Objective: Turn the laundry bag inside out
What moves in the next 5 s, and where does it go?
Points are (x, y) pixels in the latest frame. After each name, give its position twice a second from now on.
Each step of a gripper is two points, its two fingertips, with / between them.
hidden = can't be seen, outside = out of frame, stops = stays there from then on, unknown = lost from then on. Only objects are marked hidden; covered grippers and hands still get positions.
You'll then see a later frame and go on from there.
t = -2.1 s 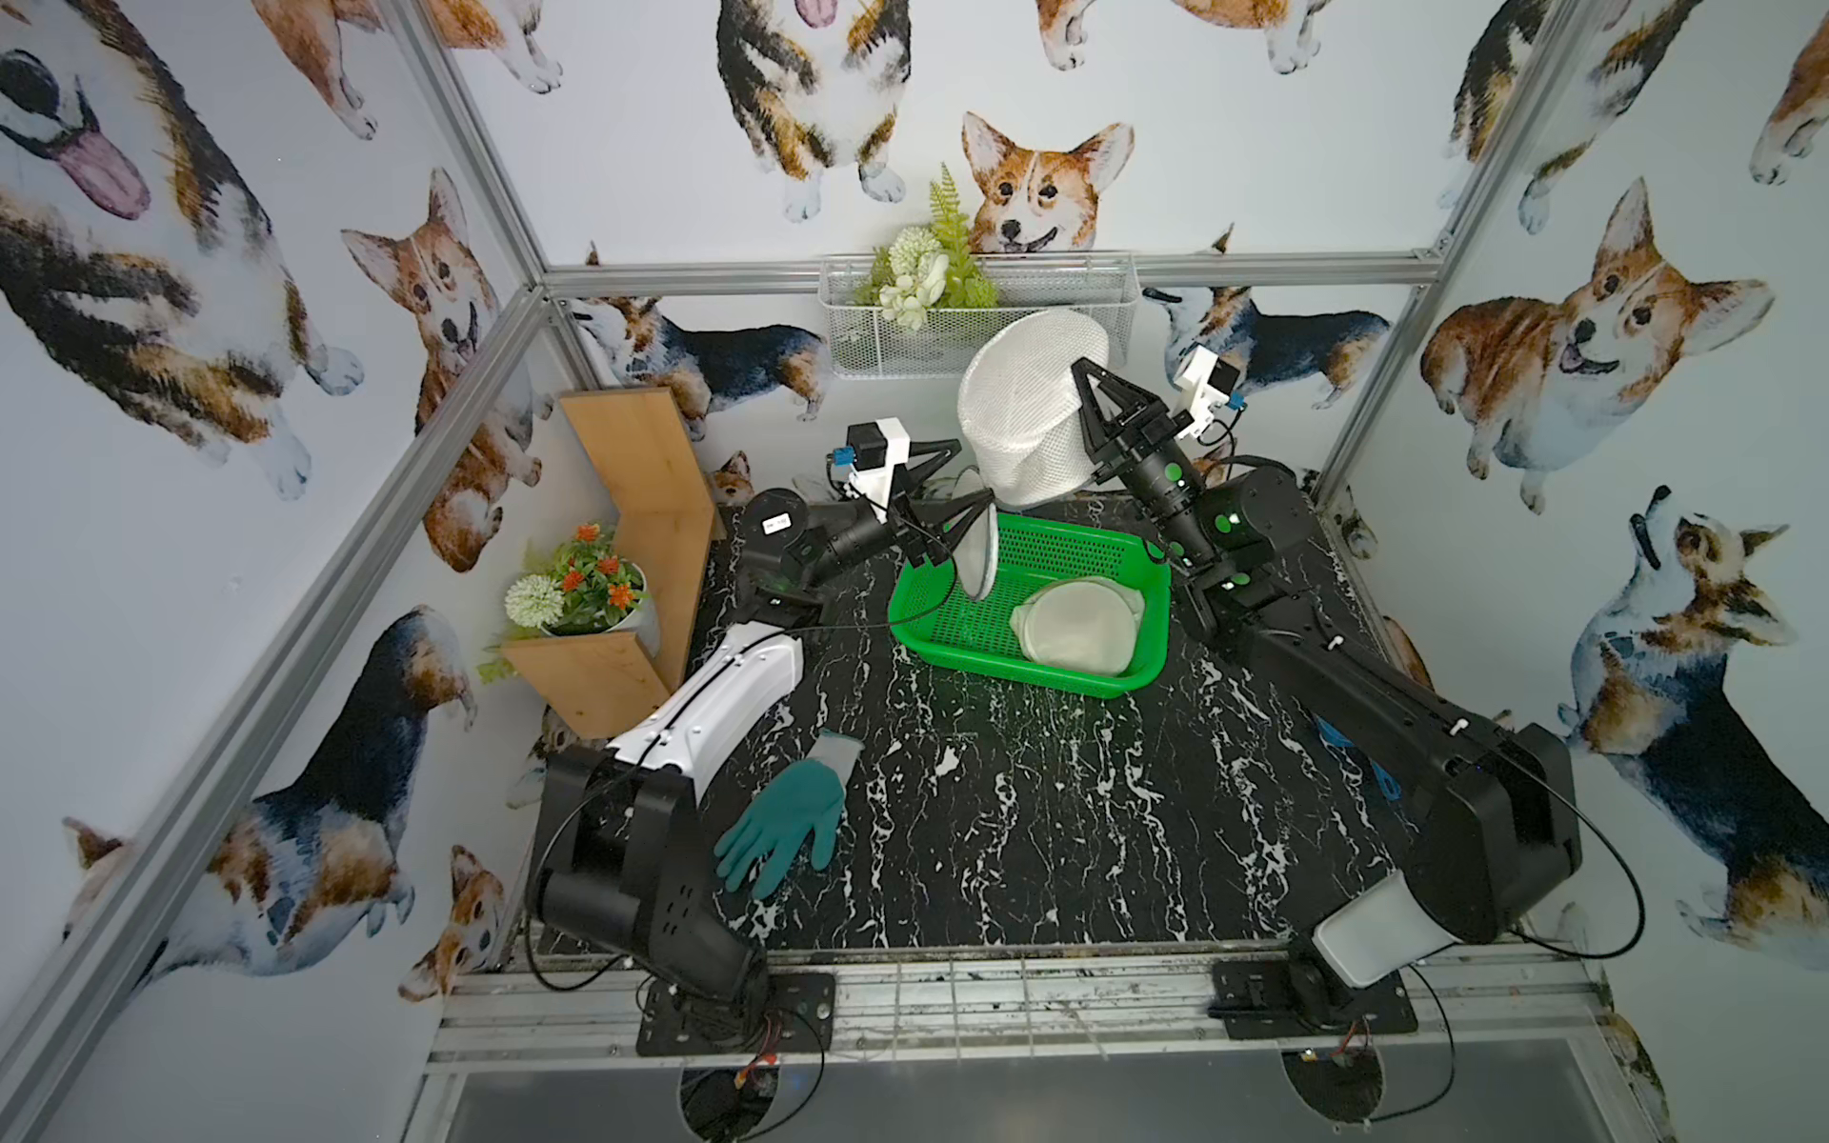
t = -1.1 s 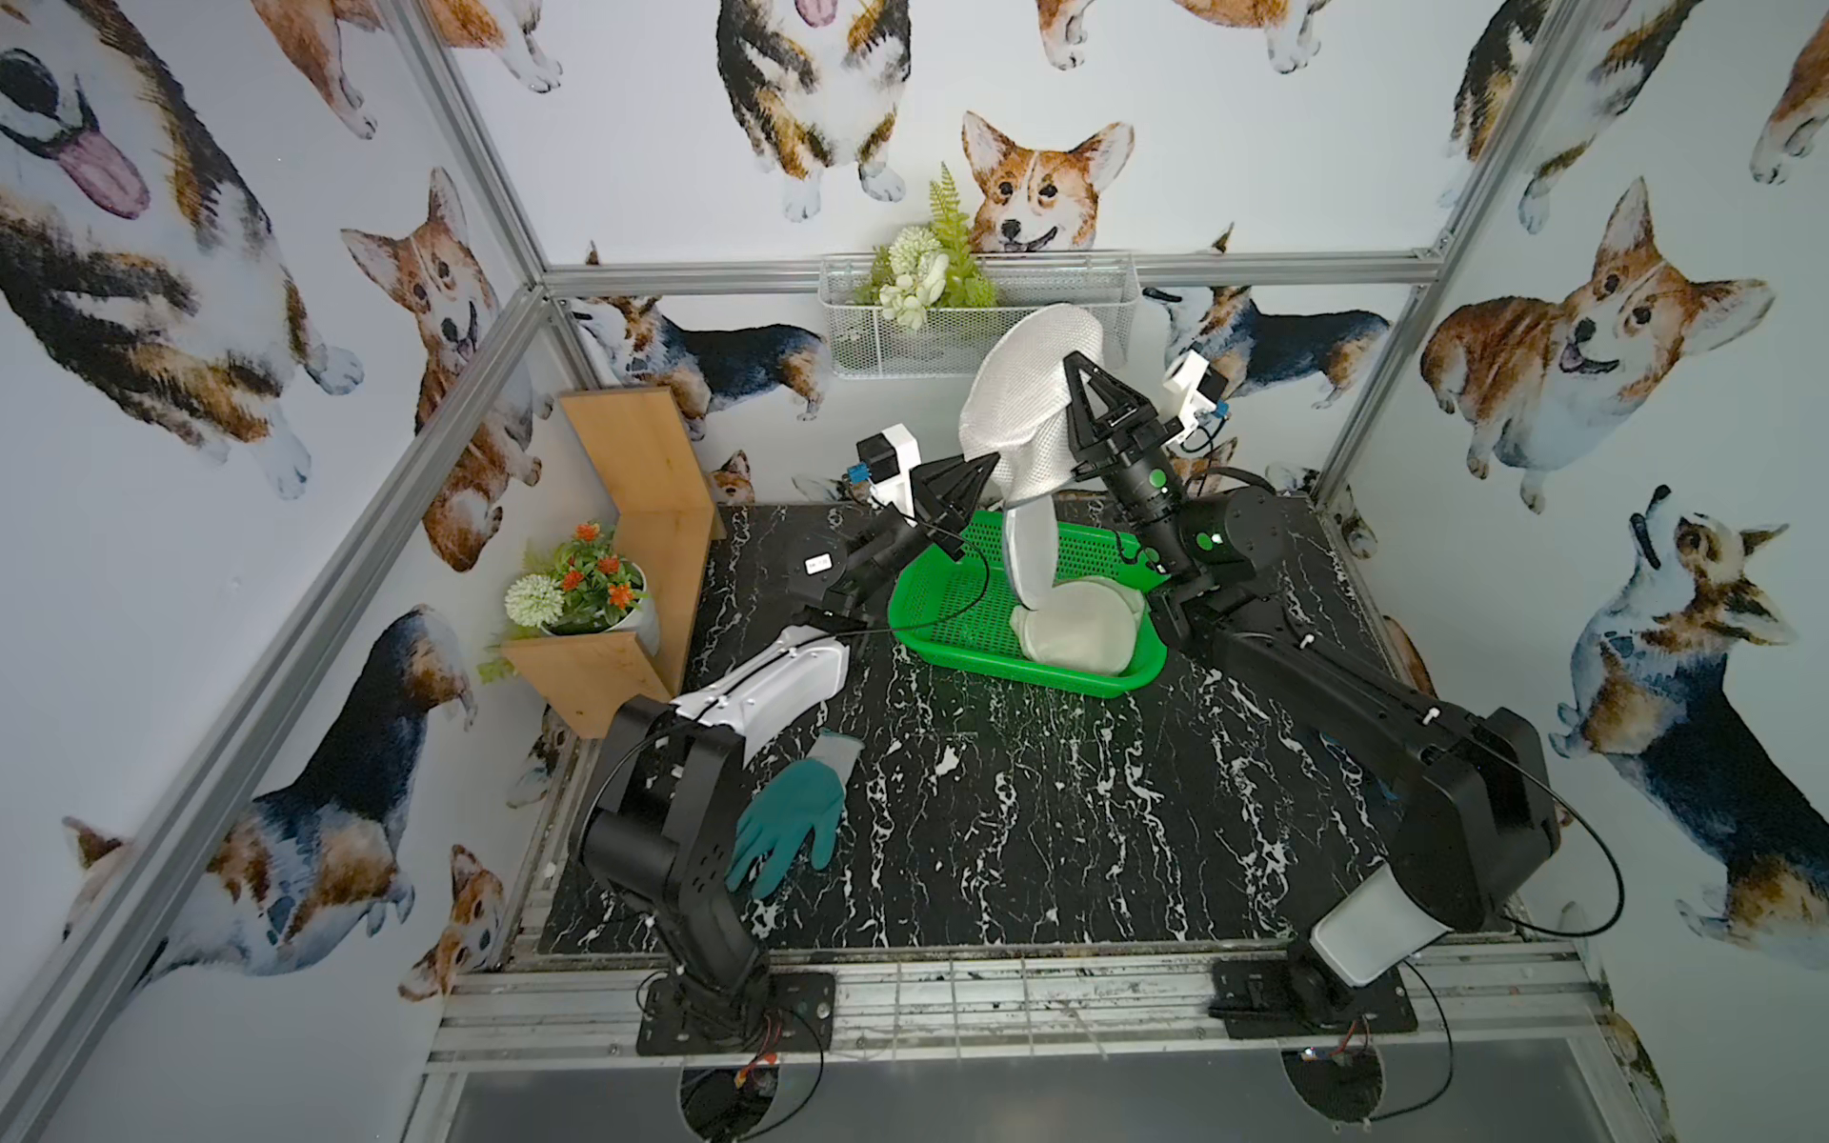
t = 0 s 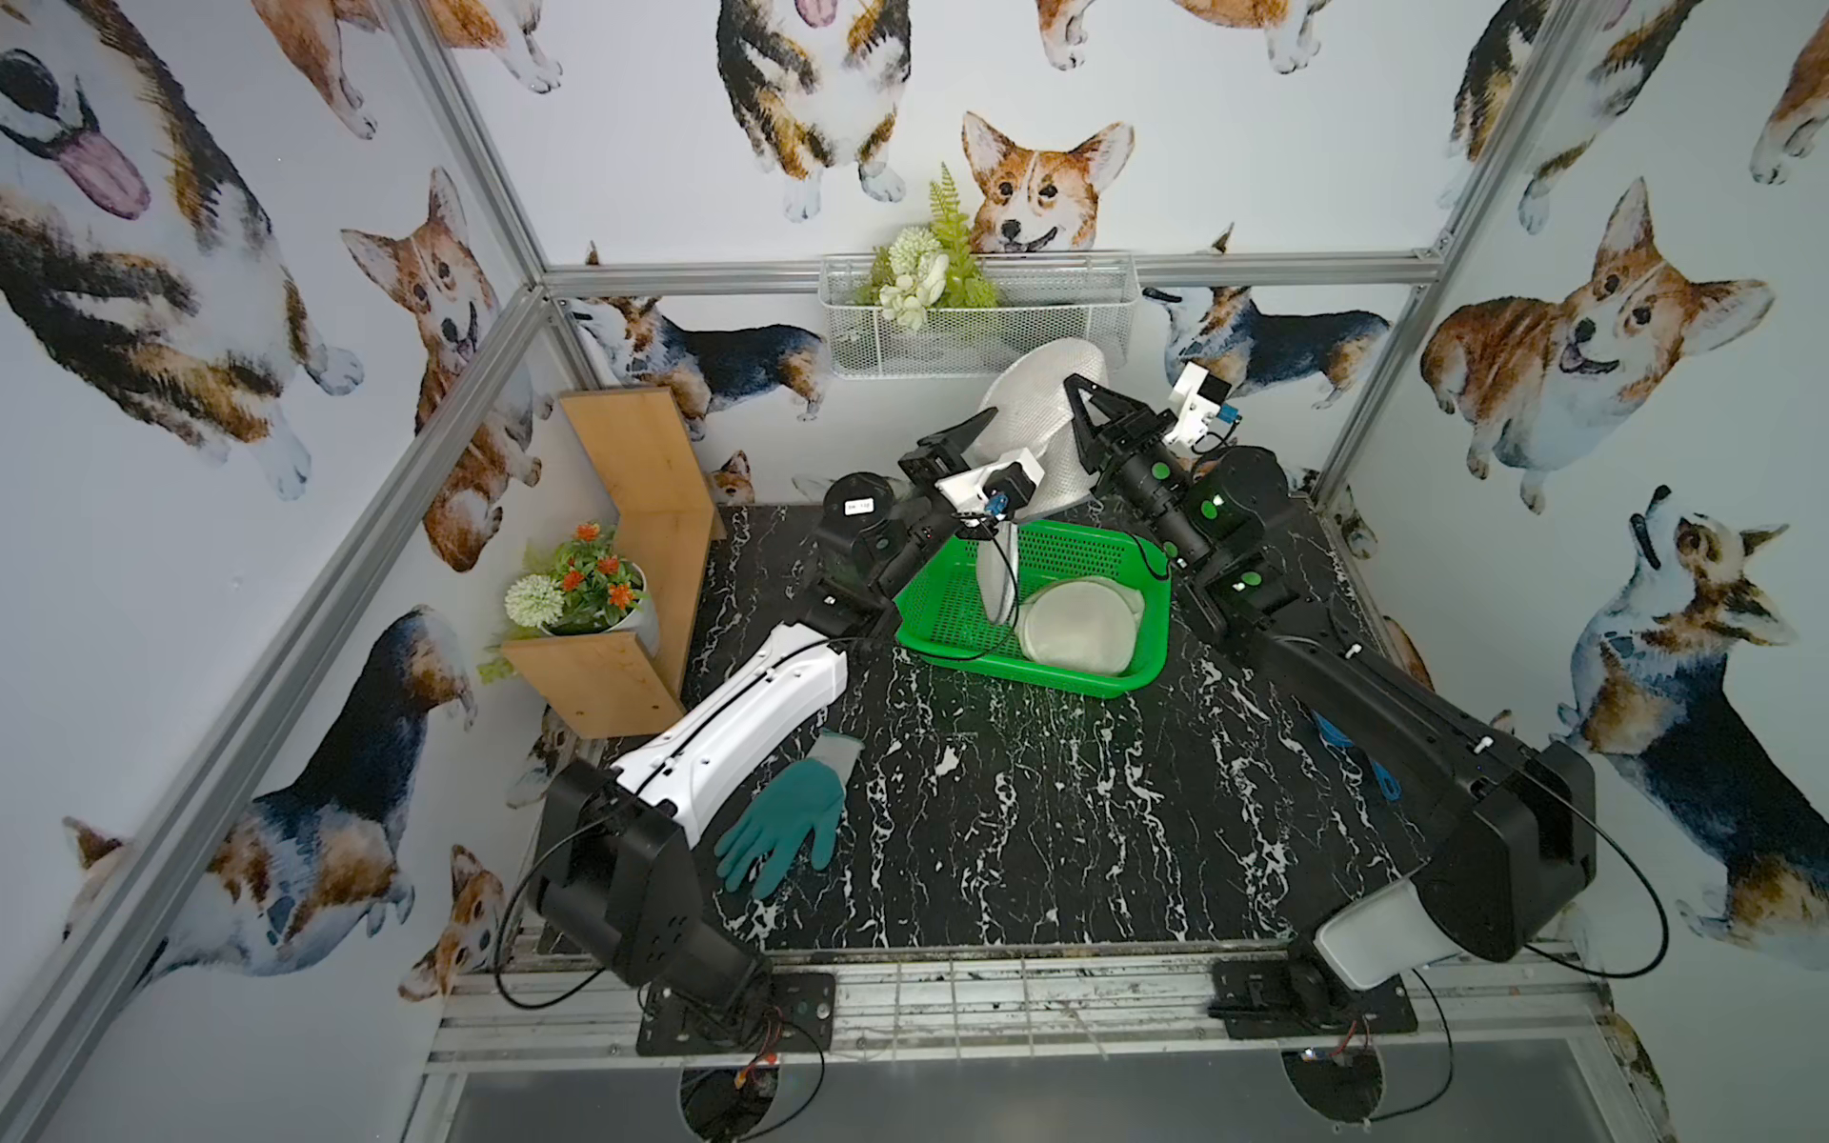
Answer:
white mesh laundry bag with gray trim: (1032, 454) (1034, 463) (1012, 469) (1009, 474) (987, 454) (965, 433) (960, 435) (960, 428) (960, 436) (1002, 537) (1003, 562)
left gripper: (994, 409)/(1020, 457) (994, 402)/(1012, 429) (972, 409)/(977, 417) (963, 394)/(969, 403) (938, 384)/(944, 394) (914, 374)/(919, 385) (909, 383)/(914, 394) (906, 377)/(912, 388) (911, 377)/(917, 386) (874, 405)/(922, 411) (946, 487)/(992, 515)
right gripper: (1066, 380)/(1075, 374) (1079, 365)/(1087, 357) (1089, 463)/(1140, 440) (1055, 509)/(1086, 497) (1049, 533)/(1086, 510) (1044, 558)/(1086, 523) (972, 510)/(1011, 485) (932, 477)/(967, 454) (928, 469)/(941, 461) (989, 469)/(995, 463) (1001, 480)/(1004, 472)

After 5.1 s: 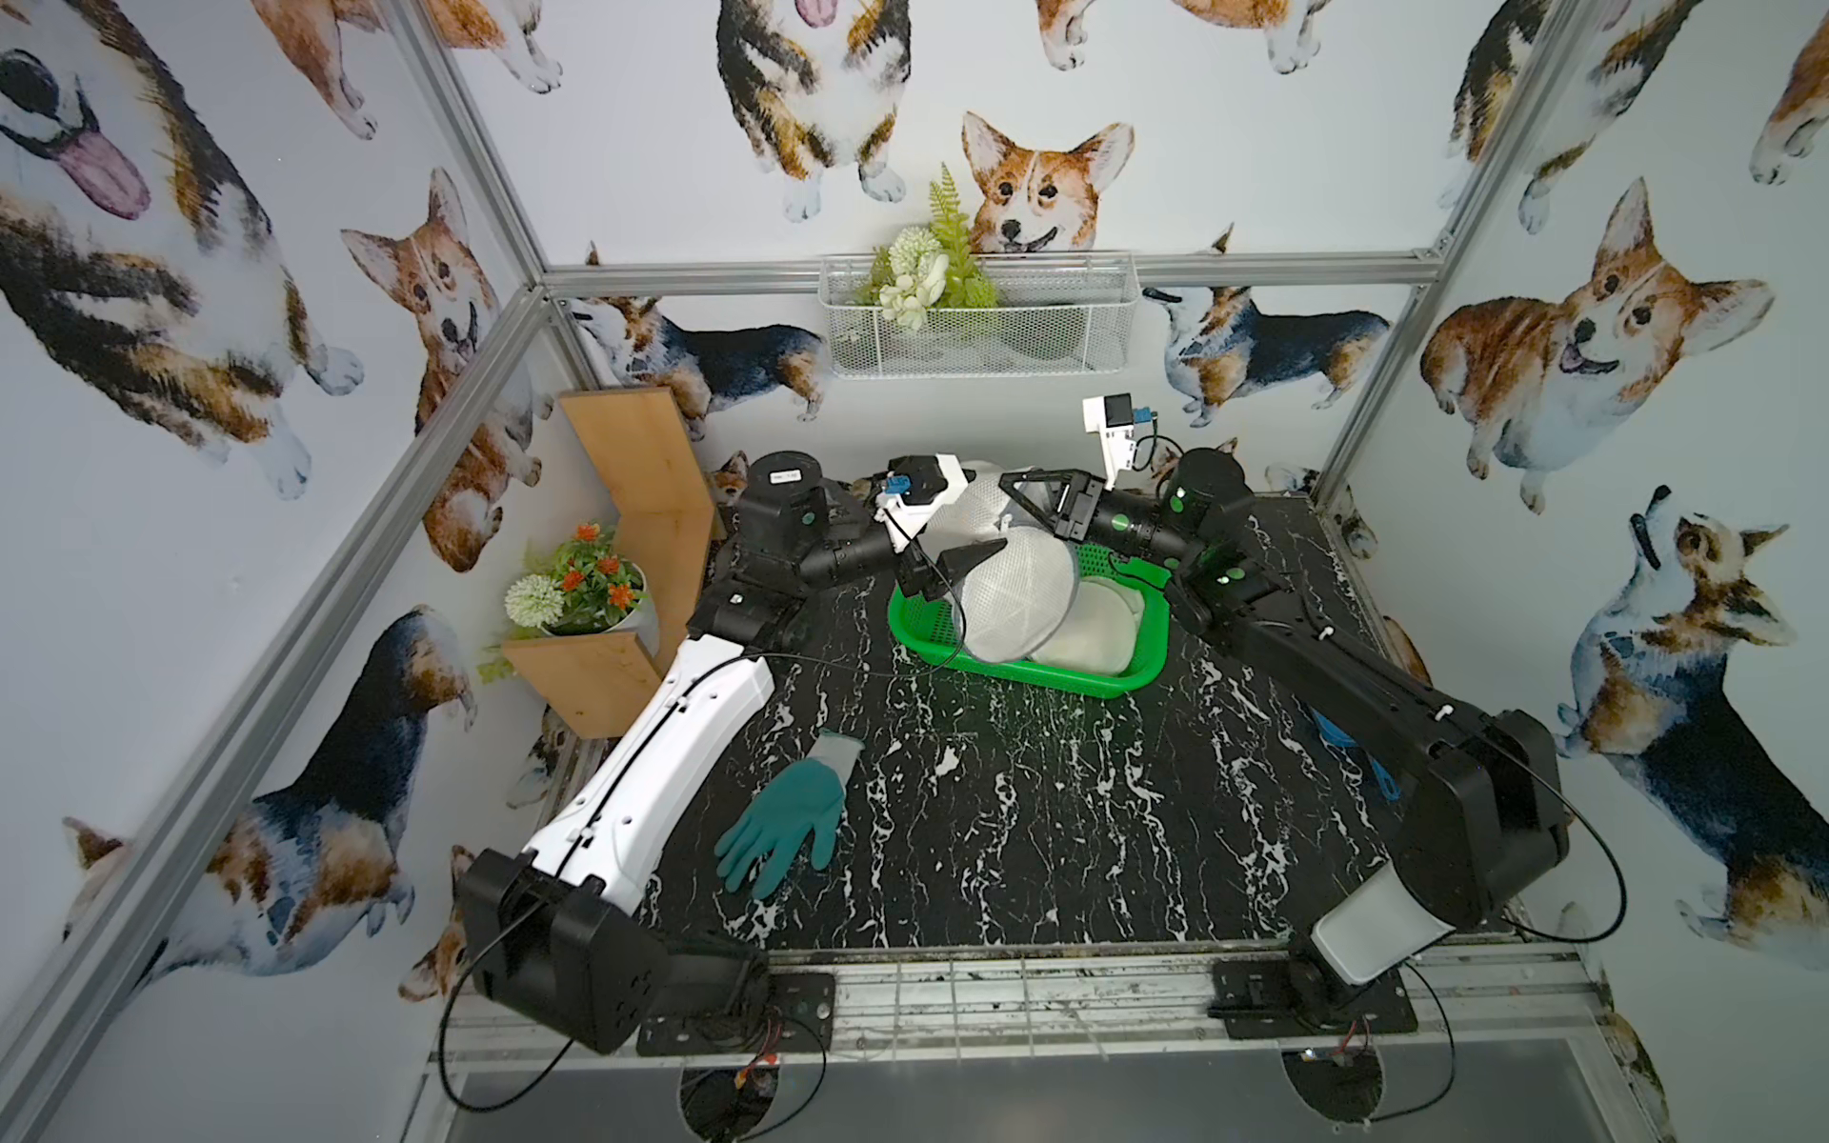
white mesh laundry bag with gray trim: (1000, 563) (989, 517) (985, 517) (982, 517) (984, 525) (986, 538) (988, 540) (989, 538) (989, 537) (990, 530) (994, 509)
left gripper: (966, 506)/(1009, 540) (972, 523)/(1003, 551) (969, 517)/(991, 538) (967, 512)/(979, 525) stops
right gripper: (1000, 483)/(1003, 474) (994, 480)/(997, 471) (1023, 484)/(1024, 468) (1052, 489)/(1050, 465) (1057, 516)/(1055, 490) (1015, 524)/(1031, 498) (997, 519)/(1017, 495) (994, 513)/(1012, 494) (994, 510)/(1010, 494) (1000, 499)/(1008, 491) (1033, 484)/(1038, 477)

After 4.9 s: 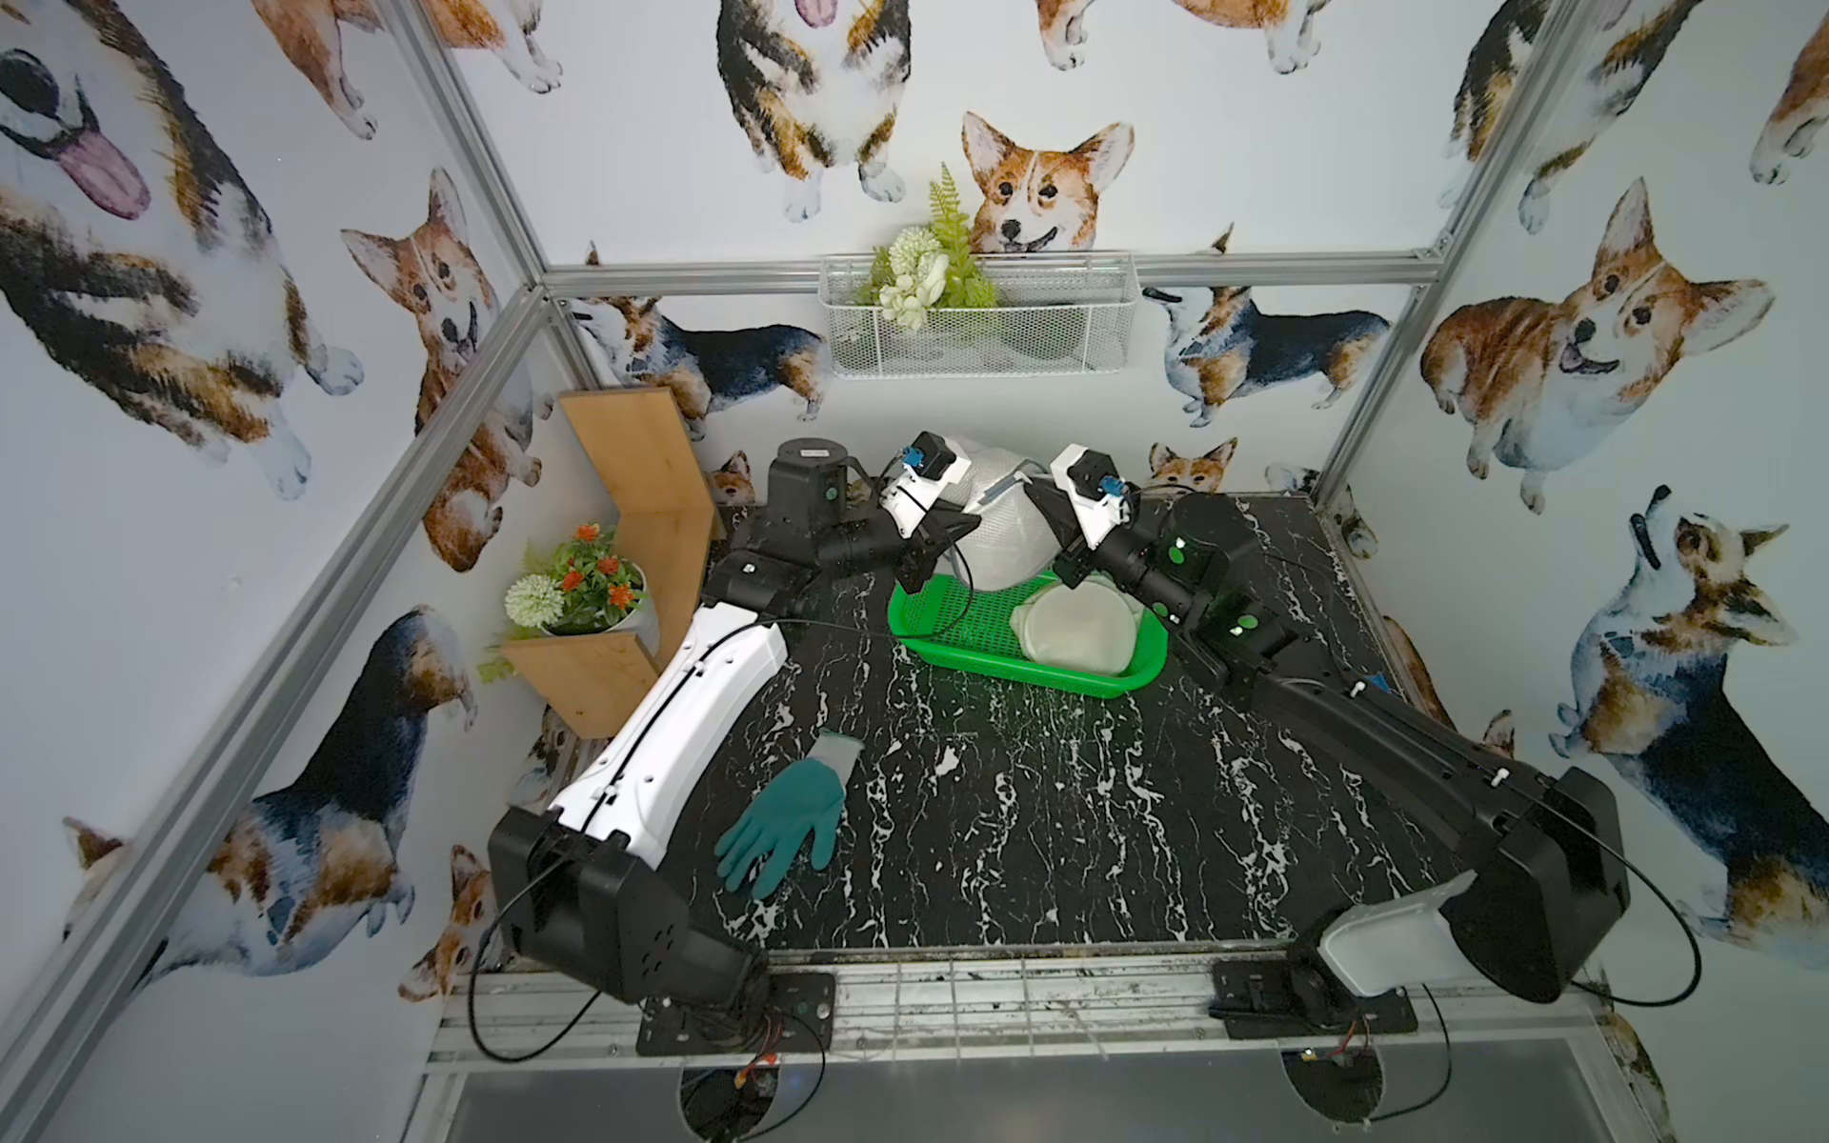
white mesh laundry bag with gray trim: (994, 514) (997, 494) (1026, 514) (1045, 551) (1031, 561) (1037, 549) (1023, 523) (1009, 505) (1008, 515) (1059, 535) (1036, 558)
left gripper: (974, 514)/(980, 523) (960, 507)/(971, 521) (957, 505)/(986, 538) (993, 515)/(1022, 550) (1011, 521)/(1026, 541) (1007, 523)/(1013, 531) (997, 521)/(1004, 530) (986, 517)/(1000, 530) (978, 509)/(1009, 540) (982, 525)/(1009, 556) (1004, 525)/(1021, 547)
right gripper: (1023, 486)/(1029, 480) (1063, 475)/(1067, 467) (1061, 474)/(1067, 467) (1048, 509)/(1051, 501) (1020, 522)/(1023, 514) (1024, 517)/(1027, 509) (1059, 505)/(1061, 496) (1078, 496)/(1081, 487) (1047, 503)/(1049, 495) (1050, 505)/(1053, 496) (1036, 519)/(1039, 511)

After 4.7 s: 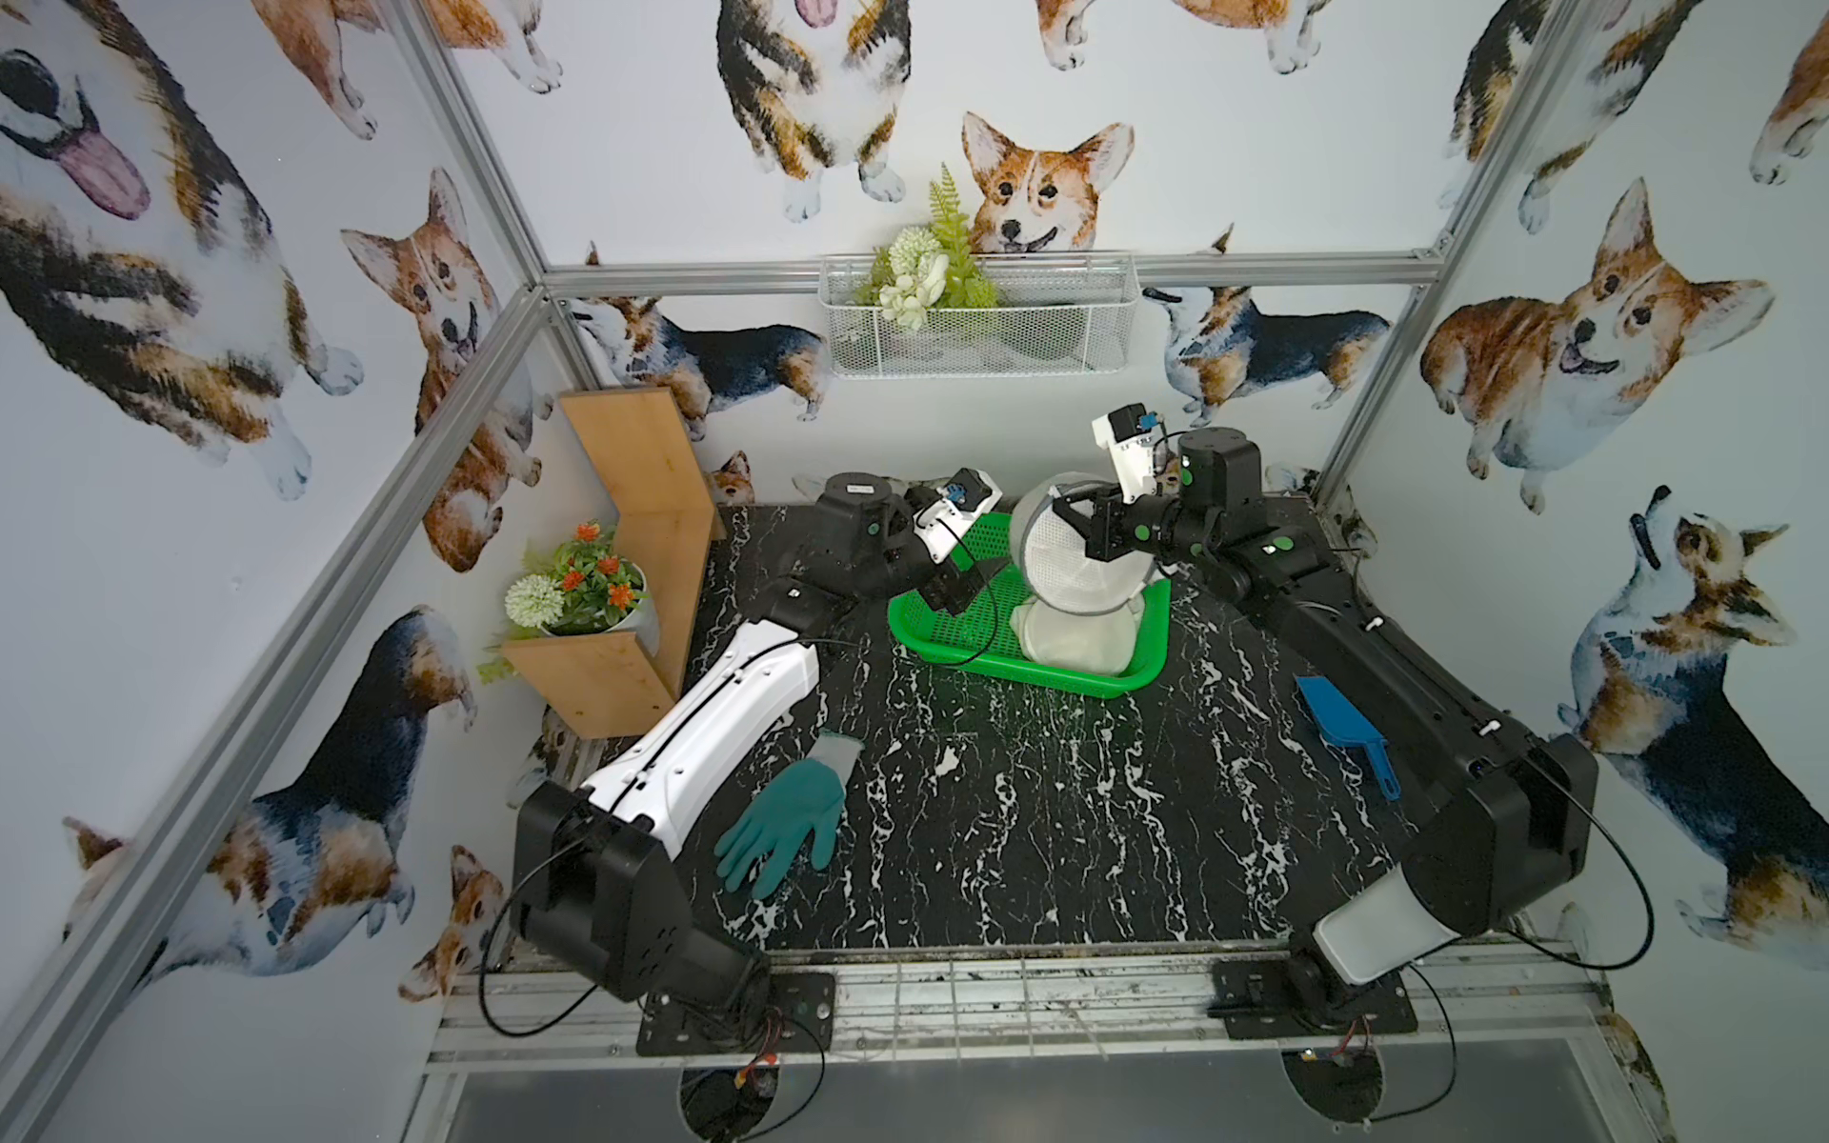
white mesh laundry bag with gray trim: (1080, 543) (1006, 569) (1017, 534) (1009, 516) (1020, 497) (1040, 546) (1040, 563) (1033, 549) (1029, 538) (1028, 527) (1026, 520)
left gripper: (983, 531)/(1009, 563) (1017, 520)/(1029, 537) (1015, 523)/(1020, 531) (1012, 523)/(1018, 531) (992, 509)/(1000, 517) (1009, 500)/(1034, 540) (1009, 509)/(1032, 534) (1015, 521)/(1020, 530) stops
right gripper: (1052, 506)/(1055, 497) (1026, 529)/(1029, 520) (1026, 526)/(1029, 517) (1063, 510)/(1066, 501) (1094, 497)/(1097, 489) (1049, 503)/(1052, 494) (1034, 517)/(1037, 509) (1029, 529)/(1032, 521) (1040, 529)/(1043, 521) (1076, 519)/(1079, 510) (1083, 515)/(1086, 506)

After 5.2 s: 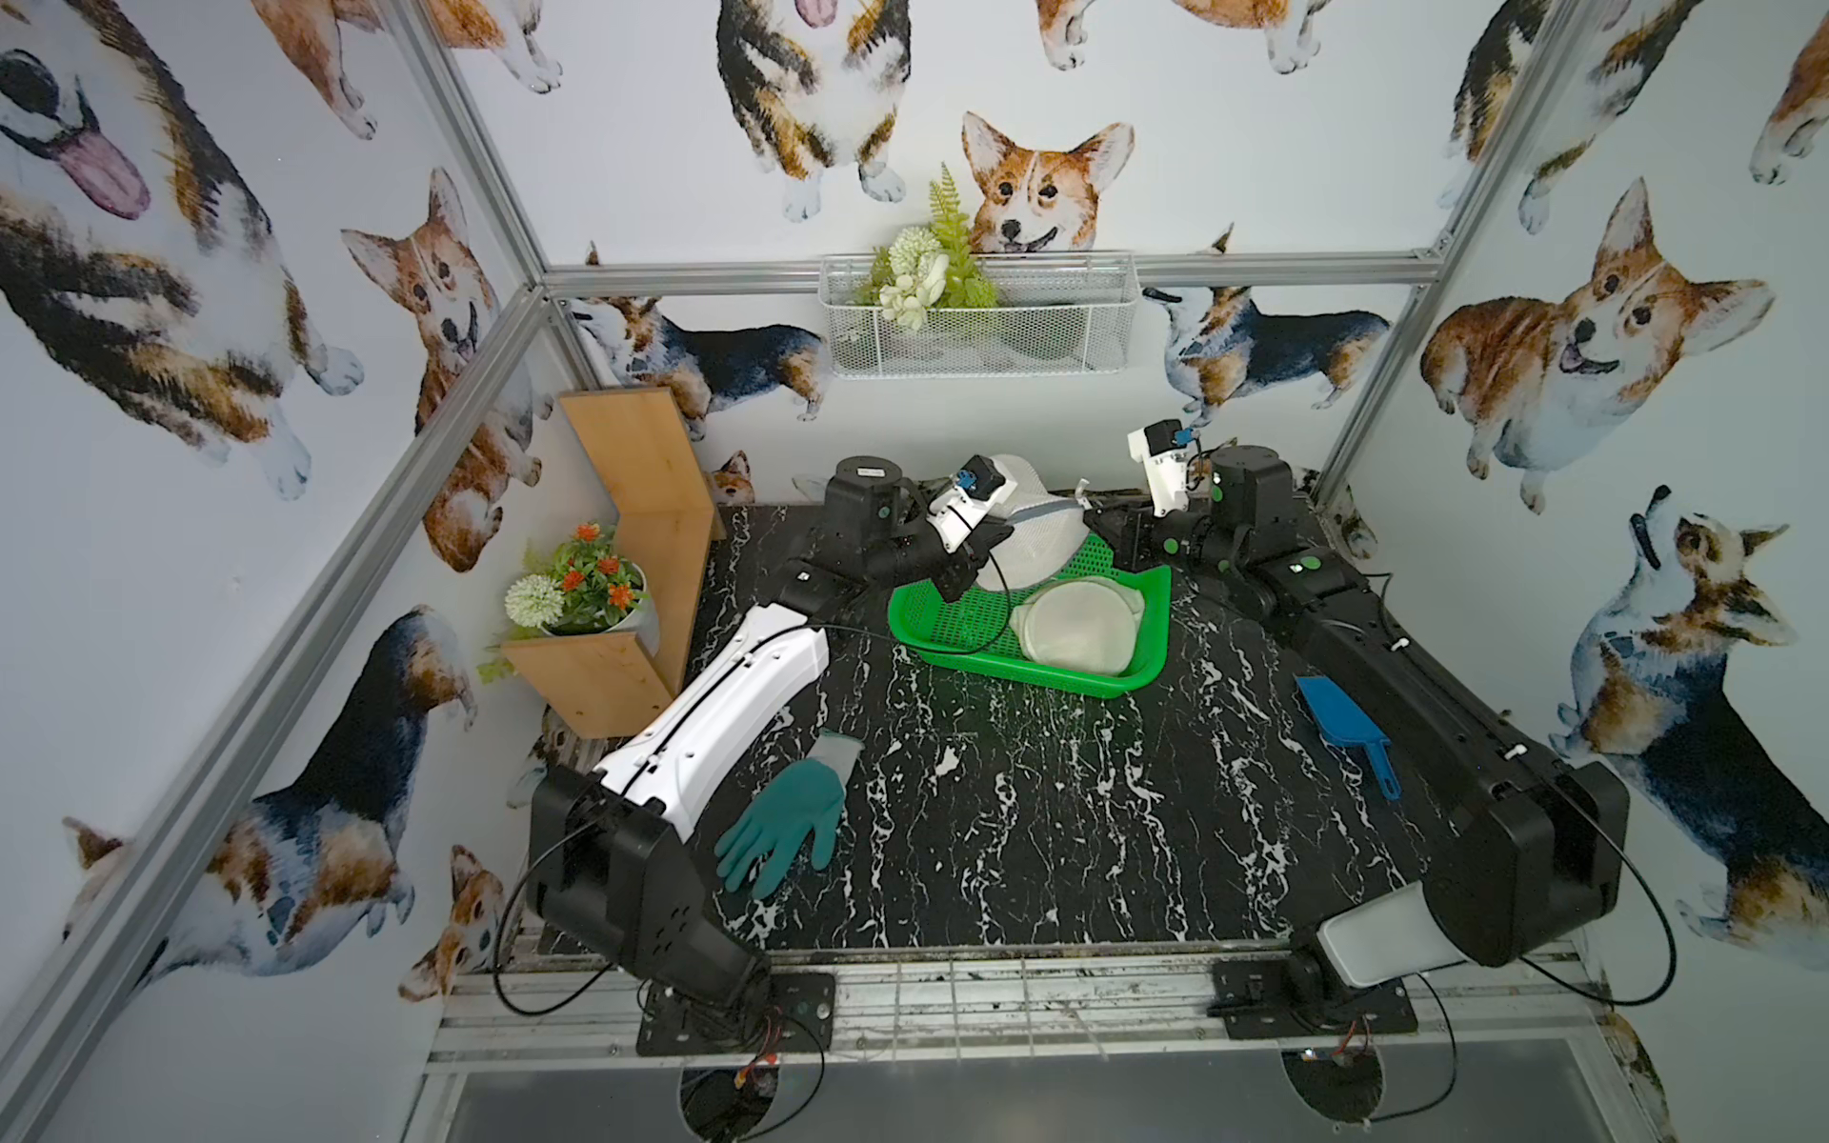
white mesh laundry bag with gray trim: (1026, 523) (1024, 528) (1045, 565) (1058, 586) (1007, 659) (946, 736) (923, 762) stops
left gripper: (1009, 520)/(1015, 529) (1004, 525)/(1012, 533) (1014, 554)/(1018, 562) (1015, 572)/(1018, 580) (952, 644)/(956, 654) (884, 720)/(889, 732) (865, 714)/(880, 726) (878, 645)/(898, 663) (936, 567)/(944, 598) (988, 557)/(988, 592) (1002, 560)/(996, 593)
right gripper: (1083, 517)/(1086, 509) (1107, 522)/(1100, 497) (1120, 570)/(1129, 550) (1125, 586)/(1133, 575) (1060, 656)/(1065, 647) (987, 732)/(990, 723) (971, 747)/(970, 731) (1010, 689)/(1004, 664) (1075, 599)/(1070, 571) (1089, 602)/(1086, 572) (1075, 613)/(1079, 592)

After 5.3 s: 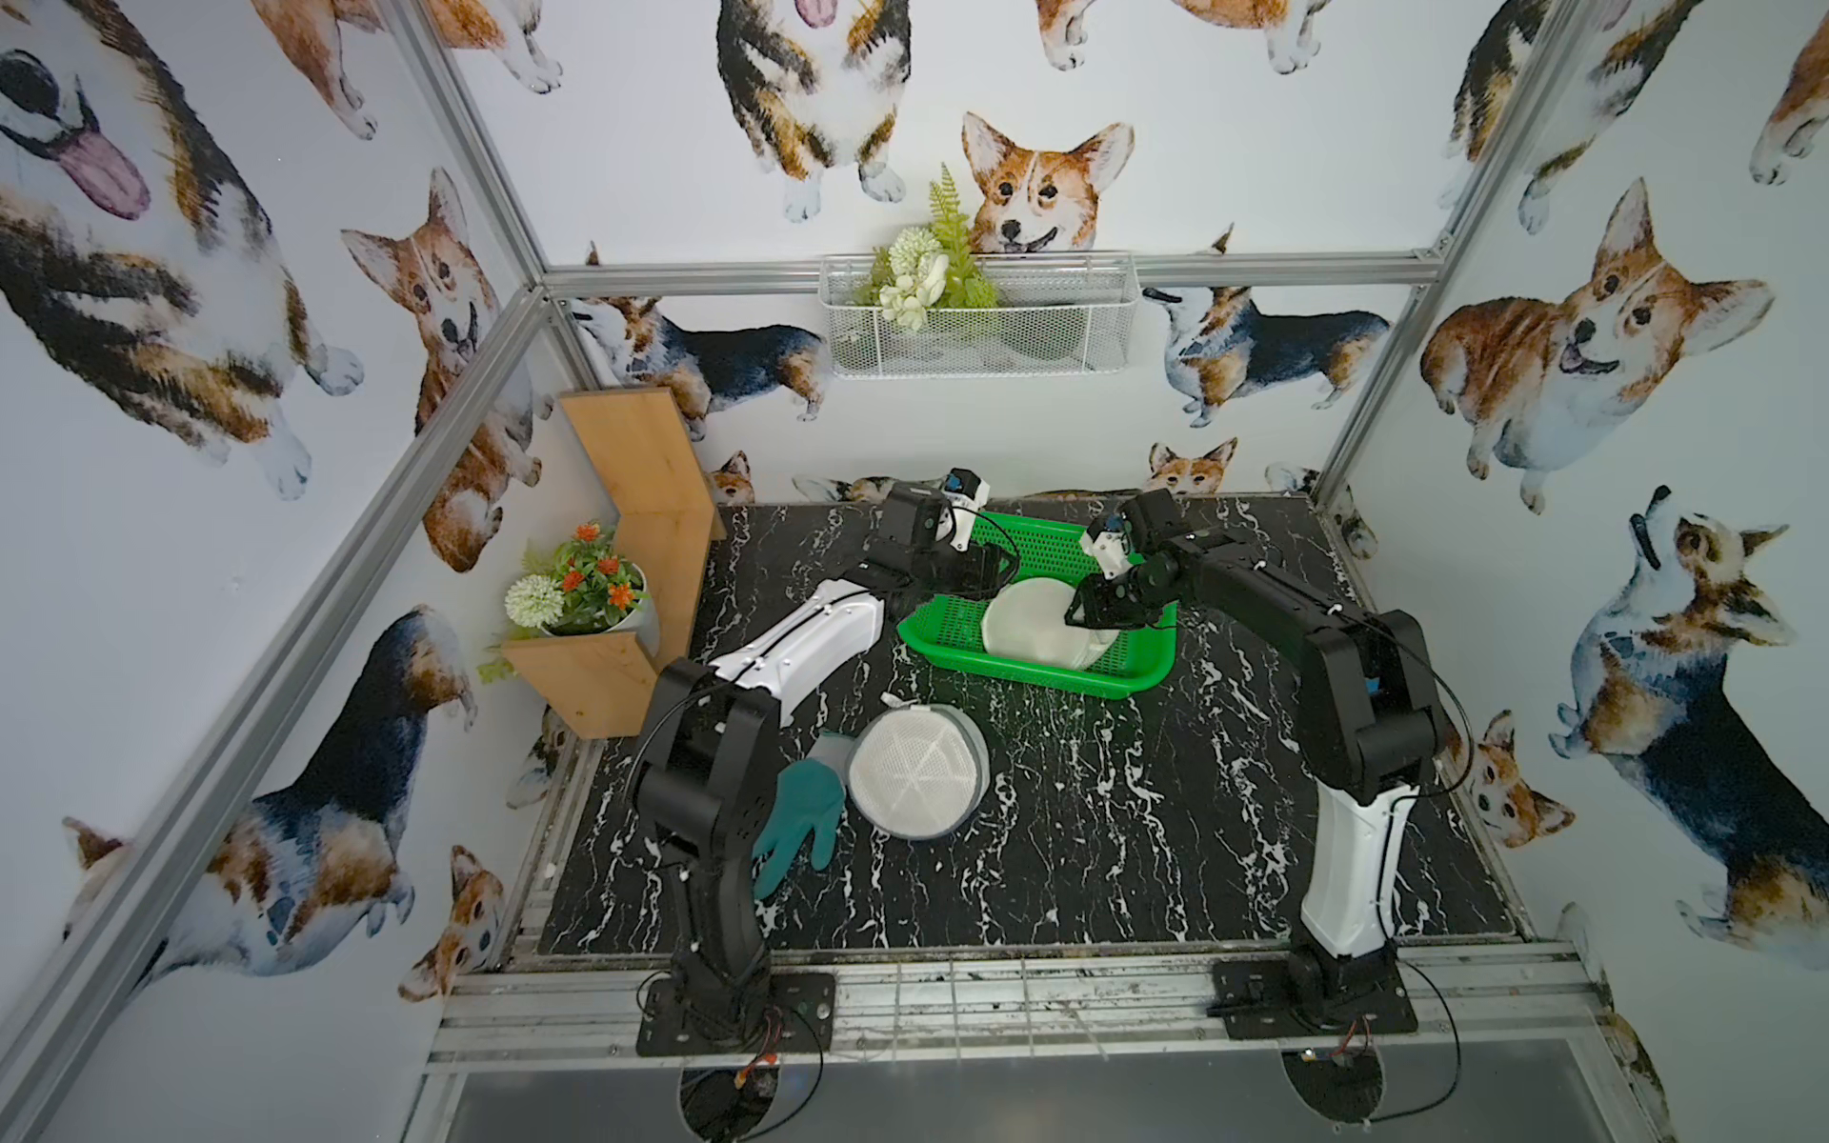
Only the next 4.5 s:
cream mesh laundry bag: (1049, 626) (1040, 623) (1032, 620) (1043, 592) (1080, 523) (1082, 527) (1085, 532) (1092, 544) (1101, 584) (1089, 586)
left gripper: (1006, 563)/(997, 594) (1009, 586)/(1003, 609) (1012, 609)/(1009, 623) (1020, 583)/(1028, 603) (1040, 520)/(1075, 554) (1057, 524)/(1081, 561) (1073, 529)/(1088, 568) (1095, 516)/(1103, 551) (1111, 490)/(1117, 505) (1080, 506)/(1086, 517)
right gripper: (1066, 620)/(1075, 606) (1056, 617)/(1063, 606) (1046, 614)/(1052, 606) (1057, 578)/(1062, 569) (1097, 494)/(1103, 486) (1108, 498)/(1113, 489) (1119, 501)/(1123, 492) (1134, 495)/(1135, 482) (1162, 519)/(1173, 493) (1169, 577)/(1200, 551)

